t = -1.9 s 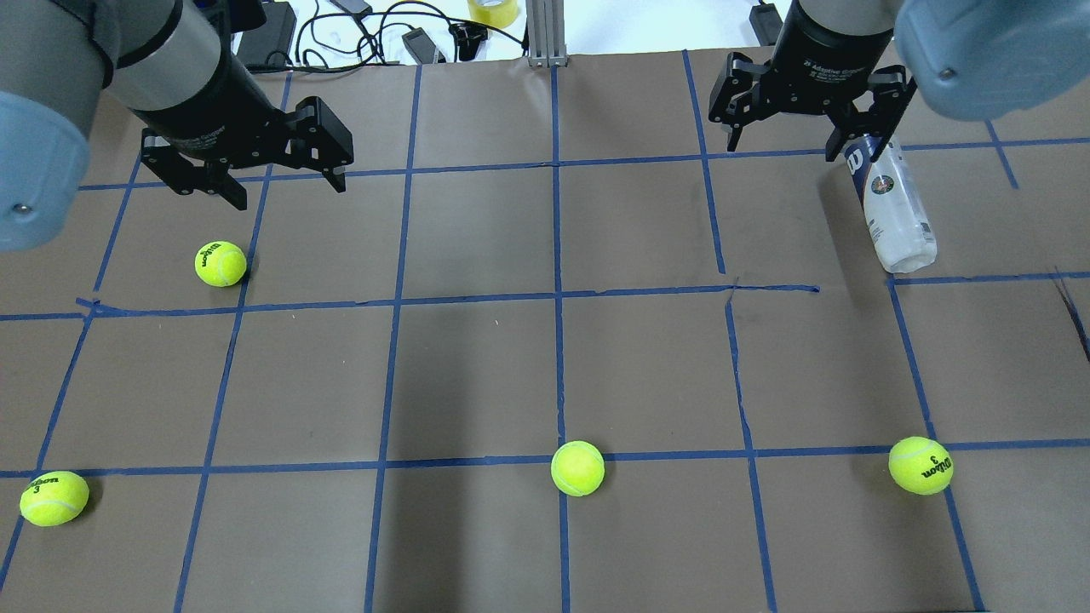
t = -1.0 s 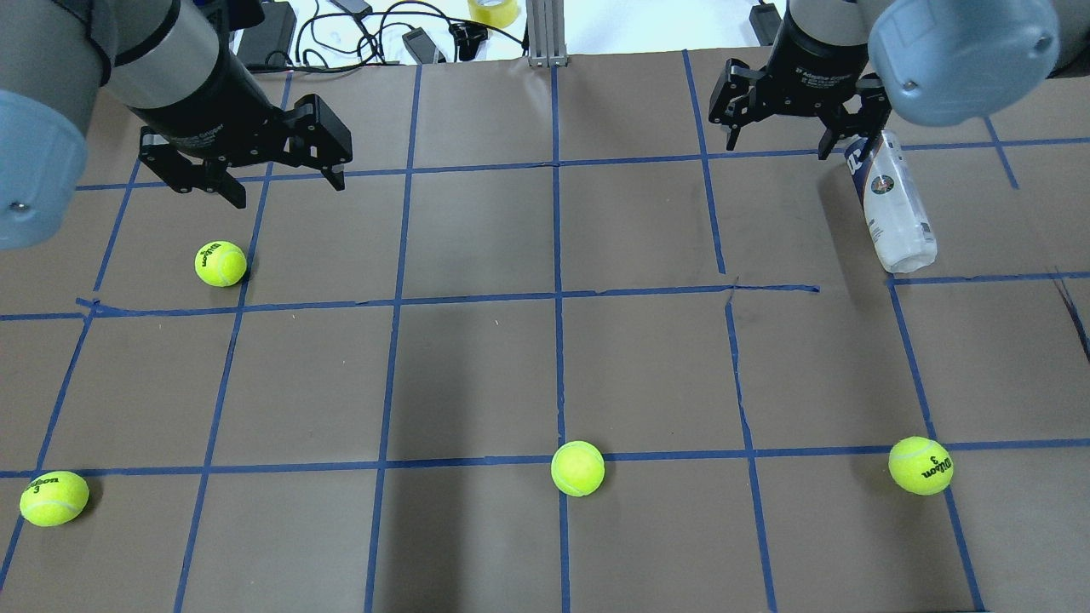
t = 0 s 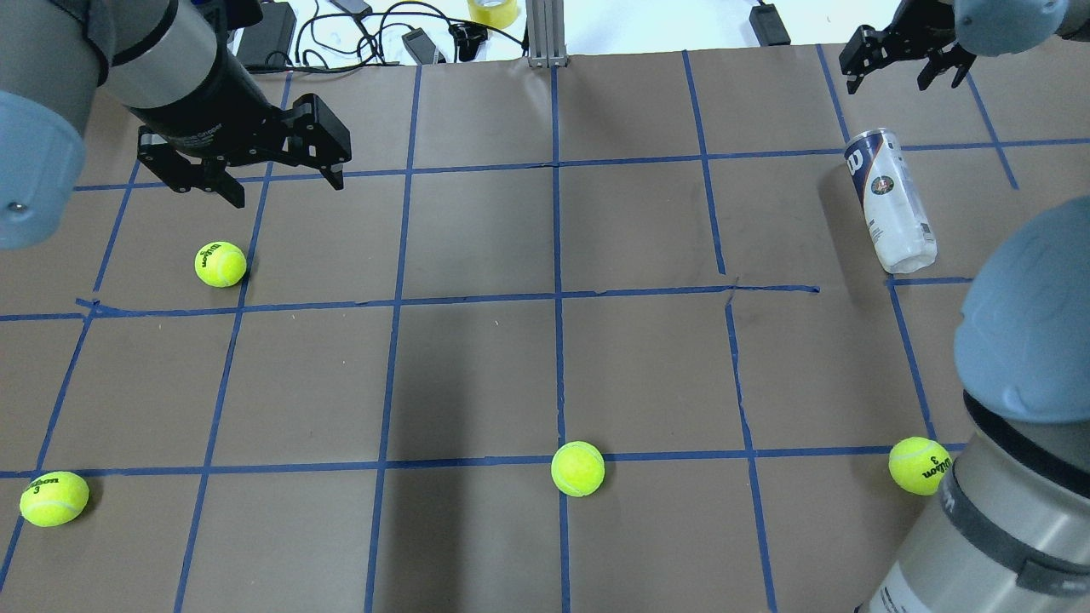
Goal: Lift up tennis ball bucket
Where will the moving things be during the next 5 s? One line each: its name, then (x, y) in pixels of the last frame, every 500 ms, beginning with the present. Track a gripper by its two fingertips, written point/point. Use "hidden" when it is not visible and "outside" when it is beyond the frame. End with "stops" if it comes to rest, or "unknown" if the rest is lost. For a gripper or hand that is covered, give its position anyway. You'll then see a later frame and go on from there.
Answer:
white and navy tennis ball can: (891, 201) (891, 201) (891, 201) (891, 201) (894, 201) (904, 183) (850, 170) (772, 178) (693, 187) (618, 206) (568, 228)
robot's right gripper: (856, 91)/(920, 86) (844, 126)/(900, 120) (842, 148)/(897, 142) (844, 160)/(899, 155) (846, 162)/(894, 158) (856, 142)/(901, 136) (790, 129)/(832, 117) (704, 145)/(741, 120) (622, 174)/(644, 135) (534, 216)/(547, 174) (498, 247)/(503, 204)

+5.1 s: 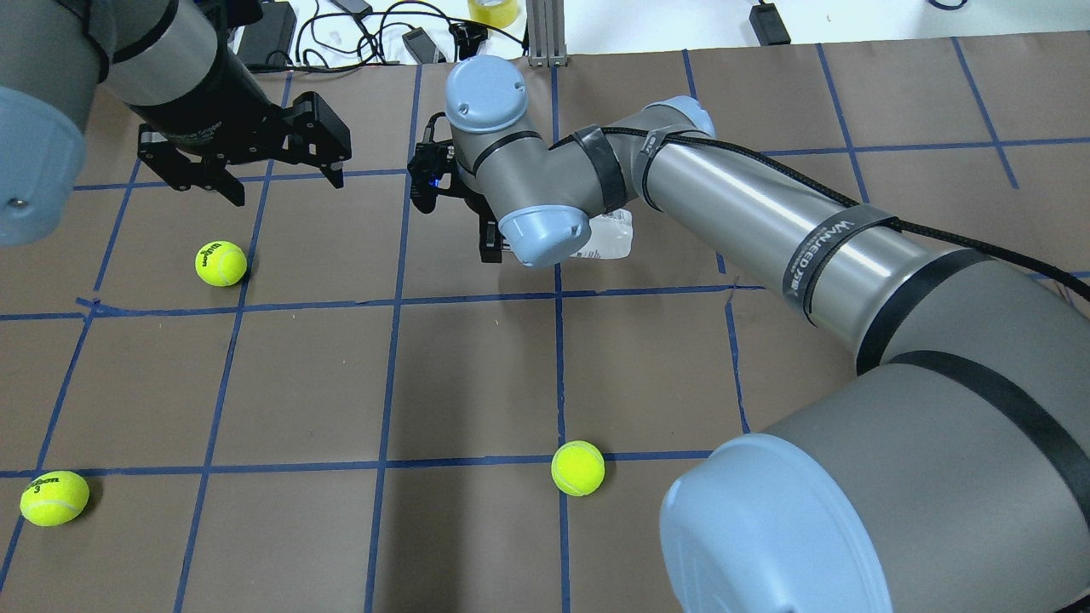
white and navy tennis ball can: (560, 232) (546, 247) (534, 258) (521, 266) (516, 267) (516, 267) (516, 267) (516, 267) (516, 267) (516, 267) (516, 251)
robot's left gripper: (245, 198)/(335, 180) (239, 193)/(328, 174) (238, 193)/(327, 175) (241, 193)/(330, 175) (245, 194)/(333, 177) (254, 198)/(340, 184) (315, 211)/(387, 202) (347, 222)/(408, 216) (405, 247)/(455, 238) (441, 246)/(478, 225) (465, 243)/(483, 228)
robot's right gripper: (495, 252)/(498, 209) (484, 269)/(488, 226) (470, 273)/(478, 230) (455, 275)/(471, 224) (468, 254)/(480, 199) (540, 179)/(556, 121) (639, 129)/(666, 69) (713, 122)/(769, 73) (715, 117)/(797, 93) (720, 107)/(810, 99) (753, 103)/(850, 96)

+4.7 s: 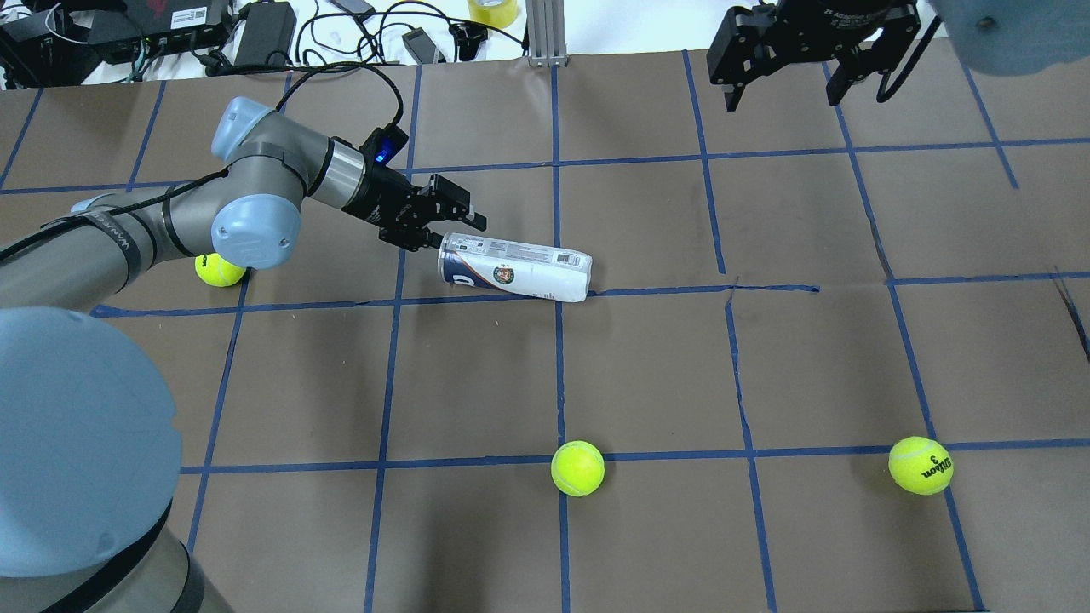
white and navy tennis ball can: (516, 267) (517, 241) (517, 214) (500, 193) (464, 178) (450, 172) stops
robot's left gripper: (452, 245)/(483, 222) (473, 237)/(480, 230) (483, 192)/(486, 189) (467, 128)/(470, 126) (446, 117)/(450, 117) (472, 132)/(476, 133) (483, 140)/(487, 141) (479, 135)/(499, 137) (447, 122)/(518, 124) (404, 170)/(492, 172) (289, 196)/(383, 191)
robot's right gripper: (733, 103)/(826, 98) (757, 103)/(854, 96) (752, 105)/(848, 98) (748, 96)/(843, 91) (755, 90)/(856, 85) (757, 89)/(858, 83) (758, 85)/(859, 80) (758, 86)/(859, 80) (760, 86)/(861, 80) (768, 75)/(867, 72) (775, 75)/(872, 70)

